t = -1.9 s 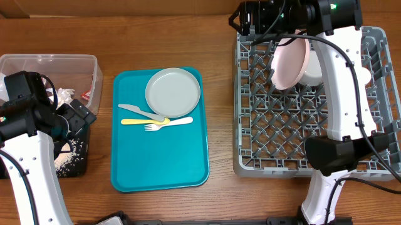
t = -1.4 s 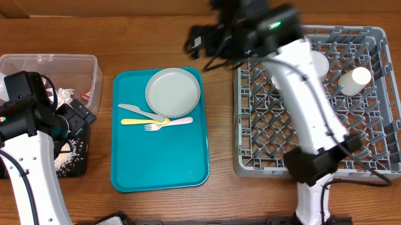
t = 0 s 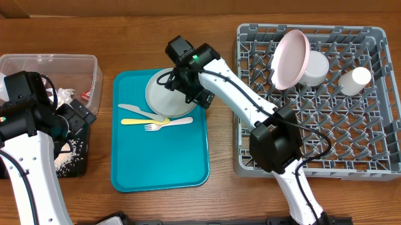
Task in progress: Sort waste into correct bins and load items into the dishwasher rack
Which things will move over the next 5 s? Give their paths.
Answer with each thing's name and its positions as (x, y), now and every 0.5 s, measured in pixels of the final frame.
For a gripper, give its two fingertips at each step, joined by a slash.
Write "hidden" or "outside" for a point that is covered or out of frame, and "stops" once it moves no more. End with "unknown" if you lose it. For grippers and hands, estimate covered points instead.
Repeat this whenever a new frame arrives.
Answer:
grey plate: (173, 92) (173, 92) (171, 93) (167, 93) (168, 92) (201, 62) (246, 41) (309, 55) (326, 94) (310, 115) (299, 119)
robot's right gripper: (175, 90)/(201, 103) (176, 97)/(197, 109) (182, 103)/(193, 109) (188, 105)/(191, 107) (192, 101)/(193, 101) (214, 72)/(214, 72) (283, 60)/(283, 60) (345, 77)/(345, 77) (358, 119)/(358, 120) (346, 124)/(346, 124) (331, 127)/(332, 127)

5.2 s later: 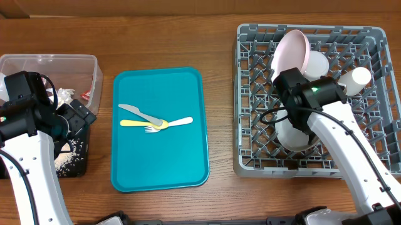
white plastic fork: (169, 124) (169, 124) (169, 124) (169, 124) (169, 124) (169, 124) (169, 124) (169, 124) (169, 124) (171, 128) (176, 129)
robot's right gripper: (327, 125)/(331, 126) (299, 102)/(338, 116) (276, 53)/(310, 74) (207, 68)/(236, 83) (170, 98)/(195, 115) (177, 105)/(192, 124) (166, 115)/(179, 134) (168, 118)/(180, 135) (170, 120)/(181, 136) (177, 125)/(182, 133) (187, 123)/(188, 126)

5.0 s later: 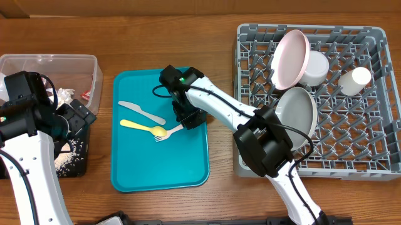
white plastic fork: (176, 129) (174, 123) (182, 108) (219, 90) (254, 69) (201, 62) (140, 66) stops
robot's right gripper: (187, 123)/(188, 126) (184, 113)/(186, 116) (190, 91)/(193, 93) (225, 68)/(229, 69) (260, 48)/(264, 48) (253, 46)/(256, 46) (242, 53)/(254, 54) (179, 58)/(208, 60) (153, 78)/(182, 83) (140, 116)/(166, 103) (151, 119)/(169, 109)

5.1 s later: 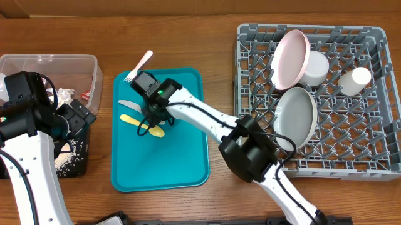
grey plastic knife: (142, 112) hidden hidden hidden hidden hidden hidden hidden (241, 94) stops
robot's right gripper: (153, 119)/(169, 110) (157, 120)/(166, 114) (160, 120)/(163, 117) (168, 126)/(171, 123) (173, 117)/(176, 114) (212, 83)/(217, 82) (244, 73)/(248, 73) (251, 79)/(256, 79) (246, 84)/(257, 84) (196, 88)/(224, 83) (159, 122)/(183, 106)

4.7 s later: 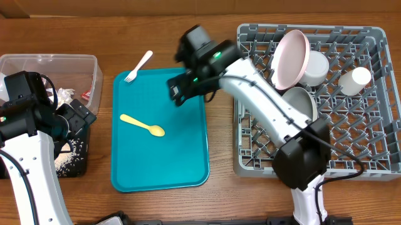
yellow plastic spoon: (142, 125) (142, 125) (142, 125) (143, 125) (143, 125) hidden hidden (247, 27) (247, 38) (247, 53) (247, 59)
robot's right gripper: (172, 98)/(199, 88) (156, 139)/(176, 119) (144, 142)/(162, 119) (146, 143)/(161, 123) (157, 131)/(164, 124) (164, 131)/(167, 128) (171, 120)/(171, 119) (230, 56)/(231, 56) (243, 61)/(244, 61) (244, 64)/(248, 64) (236, 71)/(250, 70)

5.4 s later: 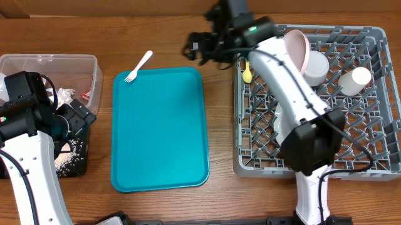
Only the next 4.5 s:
grey plate: (295, 119) (295, 119) (295, 119) (295, 119) (295, 119) (295, 119) (295, 119) (293, 116) (289, 112) (289, 112)
grey plastic knife: (241, 94) (241, 94) (241, 94) (241, 94) (241, 94) (241, 94) (241, 94) (241, 91) (242, 85) (242, 85)
yellow plastic spoon: (247, 64) (247, 64) (247, 64) (247, 64) (247, 64) (247, 64) (247, 64) (250, 61) (254, 56) (254, 56)
pink plate: (290, 59) (290, 59) (290, 59) (290, 59) (290, 59) (290, 59) (291, 59) (286, 59) (276, 58) (274, 58)
robot's right gripper: (181, 53)/(207, 55) (127, 73)/(155, 78) (119, 72)/(142, 81) (117, 77)/(139, 87) (117, 72)/(138, 82) (149, 53)/(169, 62) (217, 19)/(243, 33) (290, 17)/(318, 33) outside/(383, 9) (400, 10)/outside

